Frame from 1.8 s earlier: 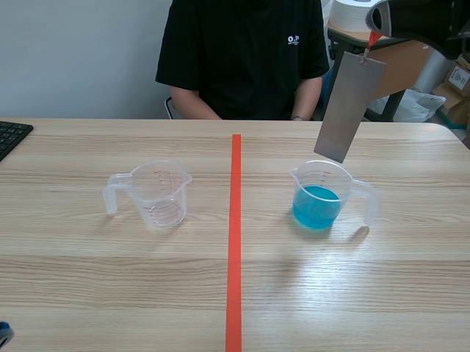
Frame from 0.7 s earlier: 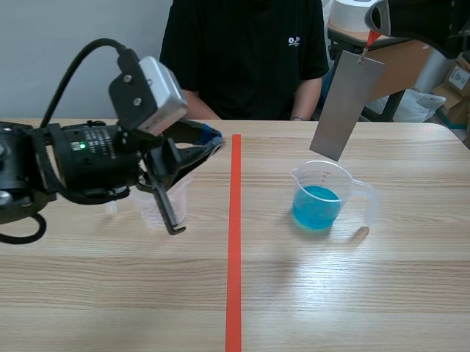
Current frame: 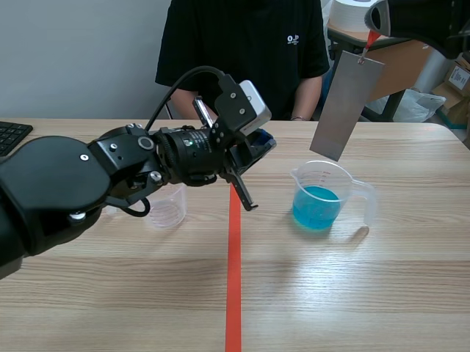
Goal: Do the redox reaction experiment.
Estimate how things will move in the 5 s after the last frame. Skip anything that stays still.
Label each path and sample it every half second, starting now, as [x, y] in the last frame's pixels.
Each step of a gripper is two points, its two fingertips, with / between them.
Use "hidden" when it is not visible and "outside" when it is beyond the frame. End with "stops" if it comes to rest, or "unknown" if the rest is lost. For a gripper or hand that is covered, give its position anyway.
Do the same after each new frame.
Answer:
metal plate with red tab: [347, 103] [347, 103] [347, 103] [347, 103] [347, 103] [347, 103] [347, 103] [347, 103] [342, 77] [303, 62] [228, 60]
robot's left gripper: [269, 139]/[269, 139] [297, 135]/[297, 135] [299, 143]/[299, 143] [297, 140]/[297, 140] [296, 140]/[296, 140] [296, 140]/[296, 140] [228, 125]/[228, 125] [46, 183]/[46, 183] outside outside outside
robot's right gripper: [374, 17]/[375, 16] [374, 16]/[375, 15] [374, 16]/[375, 15] [374, 16]/[375, 15] [374, 16]/[375, 15] [374, 16]/[375, 15] [374, 17]/[375, 16] [374, 16]/[375, 15] outside outside outside

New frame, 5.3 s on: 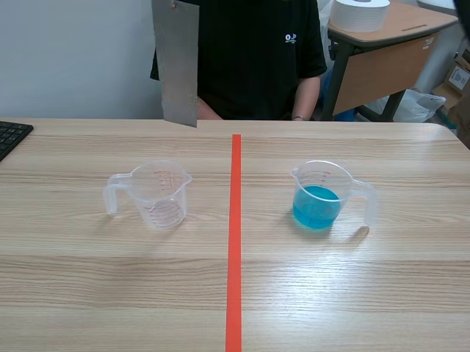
metal plate with red tab: [178, 59] [134, 83] [131, 117] [142, 134] [153, 150] [164, 166] [157, 178] [163, 193] stops
robot's left gripper: outside outside outside outside outside outside outside outside outside outside outside/[15, 262]
robot's right gripper: outside outside [115, 29]/[116, 29] [138, 57]/[139, 56] [143, 92]/[144, 92] [151, 110]/[152, 109] [145, 130]/[161, 111] [84, 118]/[129, 79] [181, 75]/[224, 42] [263, 100]/[304, 67] [325, 96]/[372, 69]

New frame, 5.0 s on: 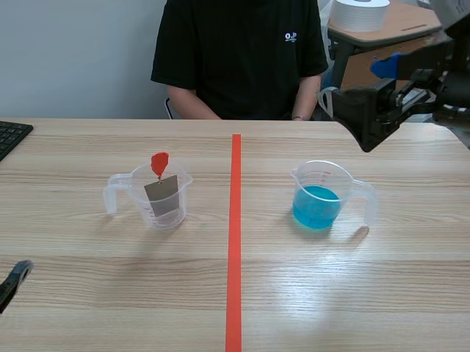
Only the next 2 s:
robot's left gripper: outside/[15, 262] outside/[69, 203] [23, 116]/[93, 174] [57, 131]/[118, 193] [52, 132]/[115, 192]
robot's right gripper: [325, 96]/[372, 69] [366, 143]/[424, 112] [352, 179]/[419, 133] [353, 176]/[421, 130] [353, 172]/[422, 127]

